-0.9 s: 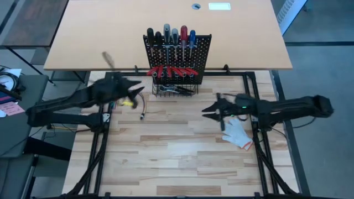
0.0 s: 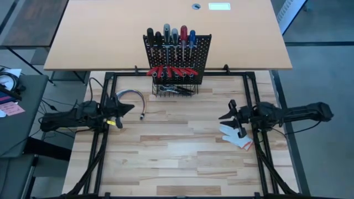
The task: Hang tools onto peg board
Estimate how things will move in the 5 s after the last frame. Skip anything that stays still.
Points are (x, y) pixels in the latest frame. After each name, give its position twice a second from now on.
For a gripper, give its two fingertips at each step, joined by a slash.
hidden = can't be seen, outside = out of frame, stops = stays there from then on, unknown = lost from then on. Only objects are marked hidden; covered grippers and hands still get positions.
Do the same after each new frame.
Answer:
robot's left gripper: (134, 105)/(134, 105) (135, 106)/(135, 106) (140, 112)/(140, 112) stops
robot's right gripper: (219, 123)/(218, 119) (227, 121)/(226, 117) (226, 123)/(225, 123) (223, 121)/(223, 121) (222, 112)/(222, 112) stops

